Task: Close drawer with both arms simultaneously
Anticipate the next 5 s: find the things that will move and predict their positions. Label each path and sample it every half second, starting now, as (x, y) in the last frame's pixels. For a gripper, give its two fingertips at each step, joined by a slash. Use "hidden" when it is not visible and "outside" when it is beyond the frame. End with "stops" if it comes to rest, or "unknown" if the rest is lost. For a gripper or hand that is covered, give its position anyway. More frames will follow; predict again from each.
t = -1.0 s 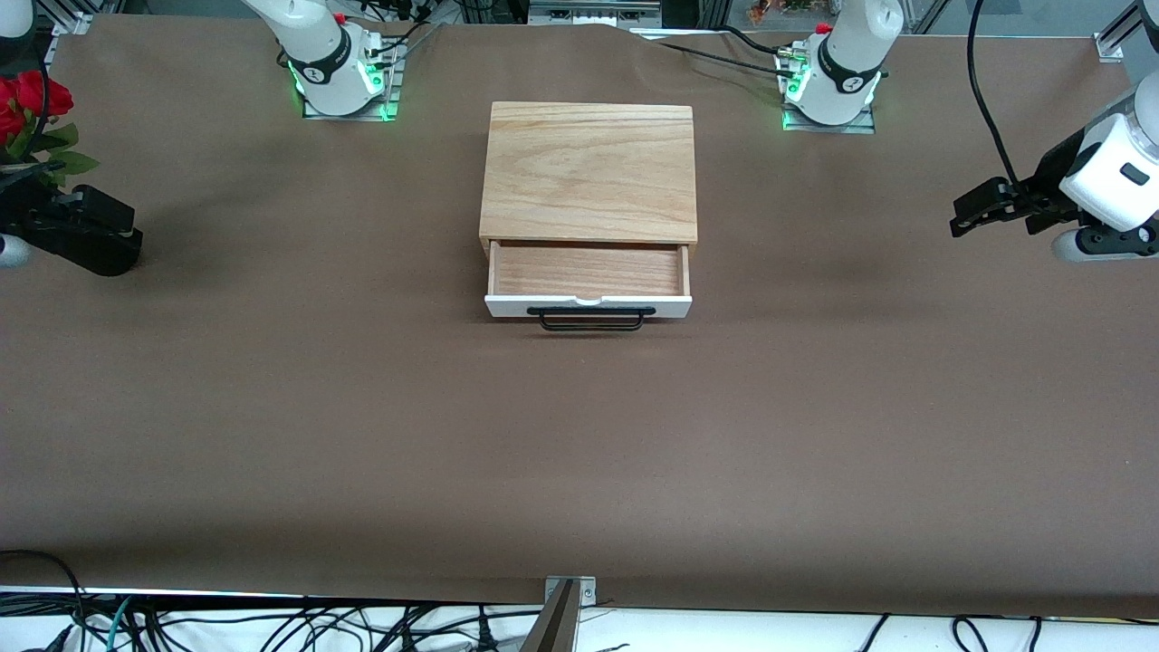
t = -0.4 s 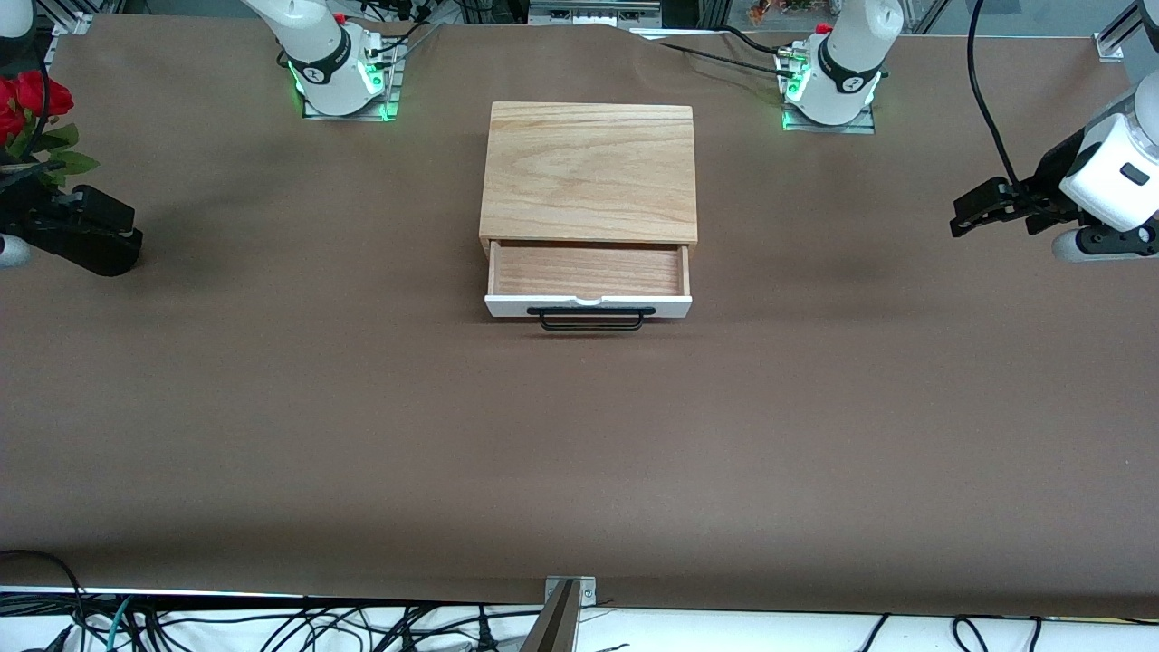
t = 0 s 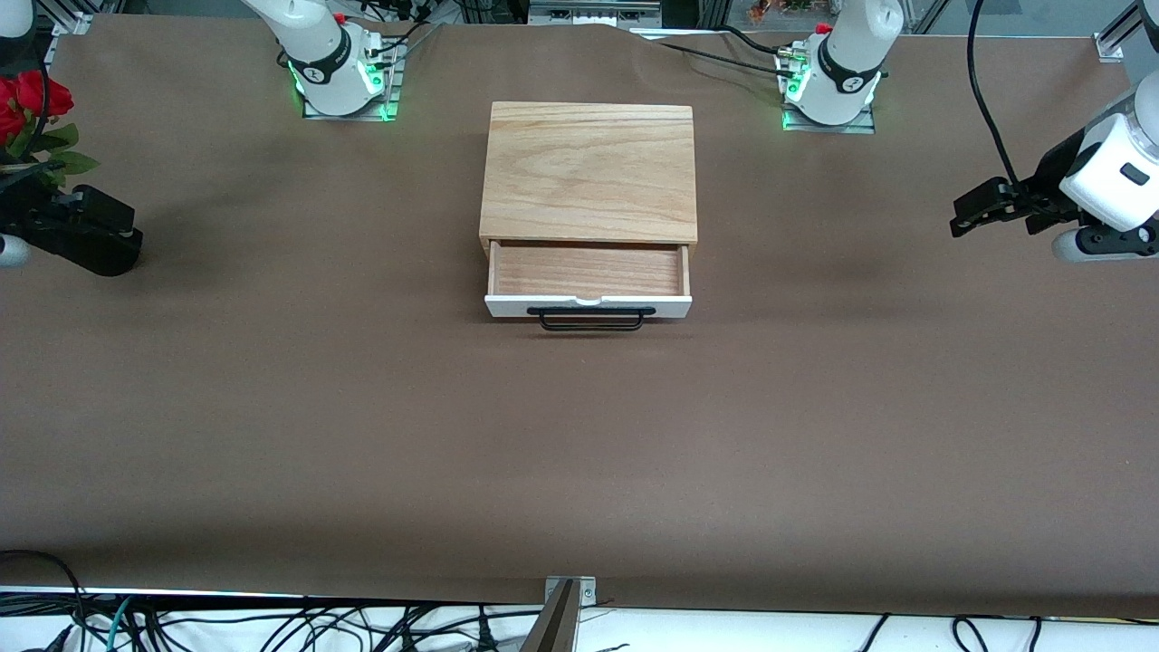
robot's left gripper: (955, 230)/(1024, 226) (955, 230)/(1024, 226) (955, 230)/(1024, 226) (955, 230)/(1024, 227) (954, 230)/(1023, 227) (955, 235)/(1024, 232) (948, 265)/(1017, 261) (929, 279)/(996, 287) (856, 330)/(917, 346) (760, 353)/(812, 369) (674, 359)/(714, 372)
robot's right gripper: (64, 247)/(137, 242) (64, 247)/(137, 242) (64, 247)/(137, 242) (64, 247)/(137, 242) (65, 247)/(138, 242) (113, 262)/(182, 253) (254, 309)/(315, 288) (357, 353)/(409, 331) (432, 366)/(483, 349) (469, 353)/(519, 338) (485, 346)/(533, 331)

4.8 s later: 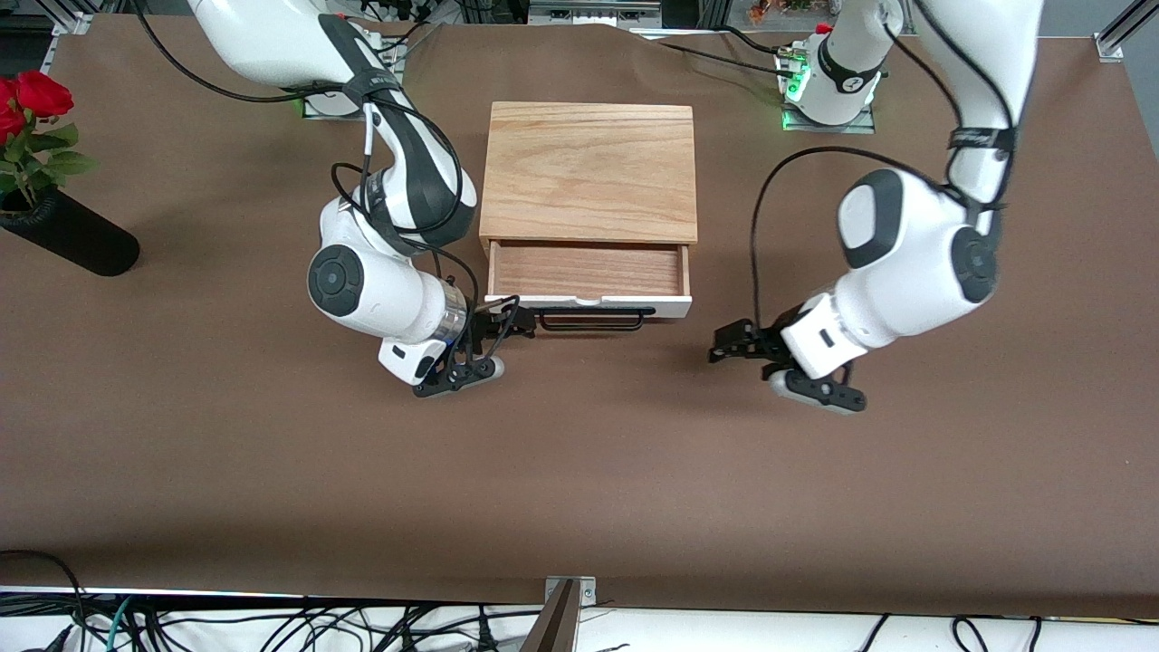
white-fronted wooden drawer: (589, 252) (589, 252) (589, 251) (589, 249) (589, 226) (589, 203) stops
robot's left gripper: (708, 357)/(756, 372) (675, 363)/(696, 369) (644, 336)/(672, 346) (635, 309)/(678, 323) (631, 279)/(674, 291) (637, 256)/(679, 267) (642, 252)/(684, 263) (672, 276)/(714, 284) (751, 315)/(793, 321) (851, 269)/(908, 279) (909, 260)/(979, 267)
robot's right gripper: (481, 348)/(530, 333) (491, 341)/(539, 326) (492, 328)/(538, 313) (493, 327)/(539, 311) (493, 315)/(539, 299) (499, 285)/(544, 267) (500, 269)/(544, 250) (499, 272)/(544, 253) (460, 330)/(510, 313) (377, 365)/(432, 356) (268, 353)/(326, 351)

